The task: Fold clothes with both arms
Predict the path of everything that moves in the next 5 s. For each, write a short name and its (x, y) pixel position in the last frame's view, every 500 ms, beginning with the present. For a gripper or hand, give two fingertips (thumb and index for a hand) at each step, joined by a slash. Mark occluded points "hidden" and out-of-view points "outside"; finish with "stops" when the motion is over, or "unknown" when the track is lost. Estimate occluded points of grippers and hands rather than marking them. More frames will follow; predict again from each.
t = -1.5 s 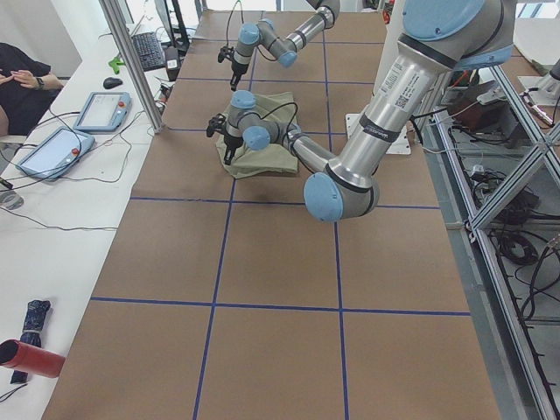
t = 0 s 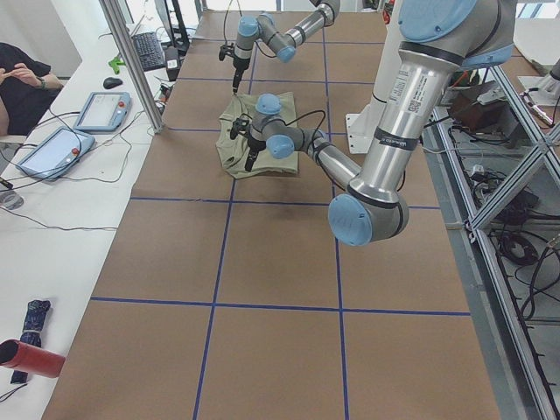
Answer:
olive green shirt: (257, 136) (257, 136) (257, 136) (257, 136) (257, 136) (257, 137) (250, 142) (240, 149) (230, 155) stops
human hand on the left: (5, 70)/(17, 73) (4, 69)/(14, 74) (7, 76)/(14, 82) (10, 82)/(14, 89) (11, 82)/(20, 92) (12, 82)/(26, 95) (14, 84)/(27, 96) (16, 86)/(25, 98) (19, 88)/(23, 99) (13, 84)/(21, 91) (5, 77)/(19, 80)
human hand on the right: (17, 66)/(9, 74) (17, 66)/(10, 74) (17, 69)/(12, 76) (18, 72)/(15, 79) (20, 73)/(17, 82) (21, 73)/(19, 85) (21, 73)/(18, 86) (20, 73)/(17, 86) (20, 73)/(16, 86) (17, 73)/(14, 83) (14, 73)/(11, 80)
robot's left gripper: (248, 170)/(255, 154) (277, 178)/(283, 160) (287, 176)/(290, 164) (290, 175)/(292, 165) (293, 171)/(294, 168) (290, 172)/(290, 171) (244, 188)/(244, 188) (192, 186)/(192, 186) (172, 181)/(173, 181) (178, 184)/(190, 171) (184, 185)/(198, 169)
robot's right gripper: (235, 93)/(239, 82) (236, 92)/(240, 81) (236, 92)/(240, 81) (236, 91)/(240, 81) (237, 91)/(240, 81) (237, 91)/(241, 81) (237, 91)/(241, 81) (237, 91)/(241, 80) (239, 94)/(242, 84) (234, 112)/(238, 102) (238, 123)/(241, 116)

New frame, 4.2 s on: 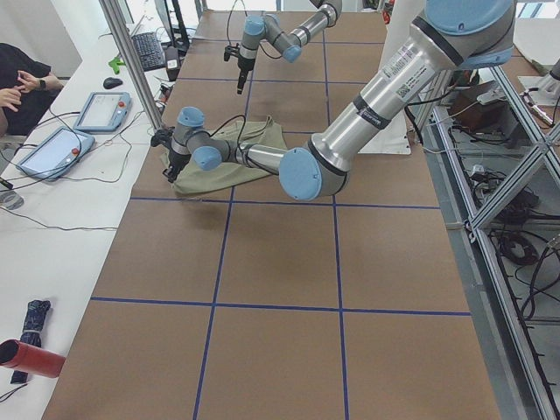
olive green shirt: (227, 157) (228, 158) (228, 158) (228, 158) (229, 158) (229, 156) (234, 151) (240, 144) (247, 137) stops
human hand on the left: (19, 88)/(22, 100) (11, 82)/(20, 88) (5, 76)/(19, 79) (6, 73)/(19, 78) stops
robot's left gripper: (172, 182)/(177, 177) (180, 184)/(194, 169) (185, 185)/(199, 170) (186, 186)/(199, 171) stops
robot's right gripper: (239, 98)/(242, 88) (234, 117)/(238, 108) (240, 124)/(242, 118) (242, 126)/(244, 120) (243, 124)/(244, 122) (247, 119)/(247, 119) (266, 106)/(266, 106) (279, 103)/(279, 103) (277, 108)/(278, 102) (271, 121)/(272, 112) (274, 125)/(275, 118)

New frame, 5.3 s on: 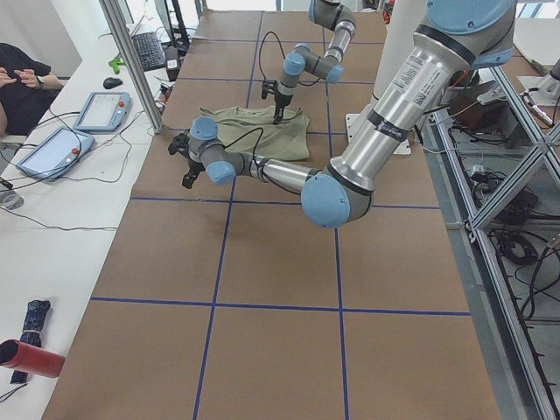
human hand on the left: (5, 71)/(16, 81) (5, 75)/(17, 82) (5, 79)/(18, 84) (8, 82)/(21, 89) (12, 85)/(25, 93) (17, 91)/(30, 99) (24, 102)/(35, 108) (32, 113)/(40, 116) (35, 114)/(43, 116) (36, 112)/(45, 114) (29, 99)/(37, 102)
robot's left gripper: (190, 187)/(202, 171) (190, 187)/(203, 171) (190, 187)/(203, 171) (190, 186)/(203, 170) (191, 182)/(203, 166) (228, 165)/(236, 147) (277, 158)/(278, 138) (298, 160)/(297, 141) (303, 160)/(301, 145) (306, 160)/(305, 144) (306, 157)/(305, 147)
robot's right gripper: (275, 125)/(276, 120) (275, 122)/(275, 122) (273, 113)/(273, 113) (275, 109)/(275, 109) (269, 110)/(270, 102) (271, 106)/(274, 97) (284, 103)/(289, 97) stops

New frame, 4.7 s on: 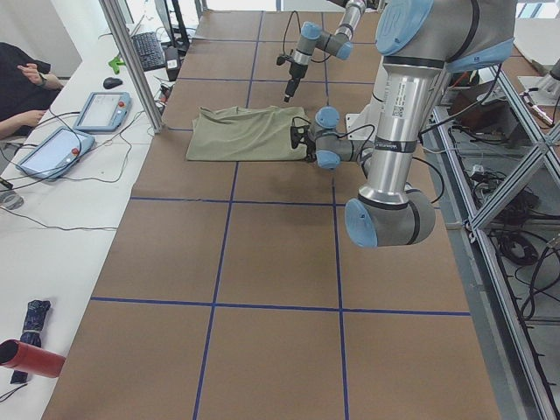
olive green shirt: (248, 135) (248, 135) (248, 135) (248, 135) (248, 135) (248, 135) (248, 134) (248, 133) (264, 129) (273, 129) (266, 134)
human hand on the left: (37, 111)/(46, 113) (23, 91)/(31, 95) (8, 71)/(17, 77) outside outside (6, 67)/(11, 73) stops
human hand on the right: (19, 66)/(23, 73) (17, 60)/(16, 67) (15, 54)/(10, 61) (13, 56)/(10, 63) (13, 61)/(8, 67) (13, 65)/(7, 69) (12, 66)/(7, 70) stops
robot's left gripper: (306, 159)/(305, 145) (306, 154)/(306, 149) (307, 151)/(307, 150) (307, 150)/(307, 149) (307, 149)/(307, 148) (307, 148)/(307, 148) (307, 149)/(307, 148) (308, 145)/(308, 144) (321, 121)/(321, 121) (319, 116)/(319, 115) (276, 128)/(276, 128)
robot's right gripper: (286, 103)/(291, 98) (287, 105)/(292, 100) (289, 110)/(298, 104) (294, 115)/(304, 109) (294, 117)/(304, 110) (294, 119)/(303, 113) (294, 120)/(301, 117) (296, 117)/(297, 117) (308, 94)/(309, 94) (305, 93)/(306, 92) (277, 106)/(279, 105)

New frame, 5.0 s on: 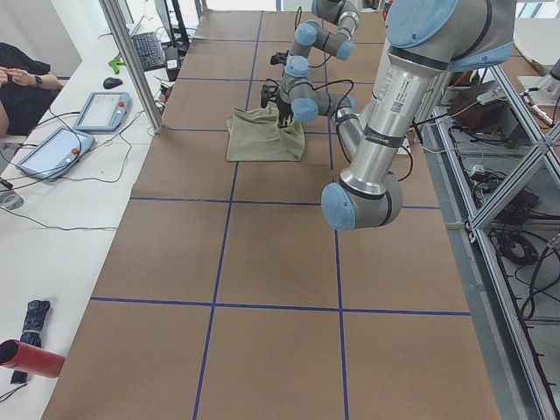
olive green shirt: (266, 134) (261, 135) (257, 135) (255, 136) (255, 136) (255, 136) (255, 136) (249, 131) (244, 127) stops
robot's left gripper: (277, 128)/(277, 127) (244, 137)/(245, 137) (234, 144)/(234, 144) (233, 146)/(234, 145) (228, 153)/(235, 139) (227, 156)/(235, 140) (227, 157)/(235, 141) (227, 156)/(235, 140) (227, 156)/(235, 140) (228, 155)/(232, 139) (222, 156)/(224, 141)
robot's right gripper: (278, 105)/(279, 105) (257, 111)/(258, 111) (251, 114)/(252, 114) (247, 116)/(249, 115) (245, 117)/(252, 110) (258, 125)/(264, 115) (262, 124)/(267, 112) (242, 120)/(249, 108) (214, 98)/(224, 88) (215, 91)/(223, 82) (222, 90)/(228, 80)

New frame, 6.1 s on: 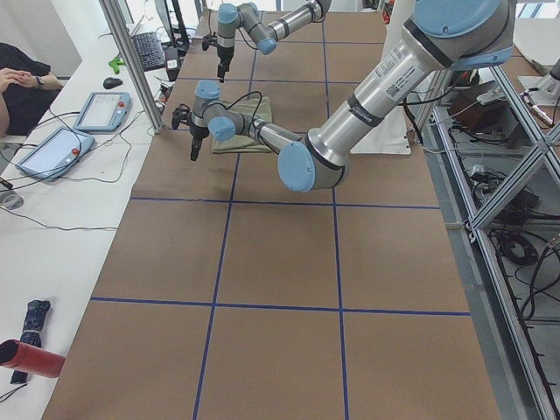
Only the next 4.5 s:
robot's left gripper: (194, 161)/(199, 145) (191, 178)/(204, 161) (197, 241)/(218, 221) (228, 284)/(245, 258) (256, 291)/(268, 262) (259, 292)/(270, 262) (257, 285)/(269, 256) stops
robot's right gripper: (222, 80)/(226, 69) (226, 39)/(226, 30) (255, 8)/(252, 2) (264, 1)/outside (267, 1)/outside (268, 2)/outside stops

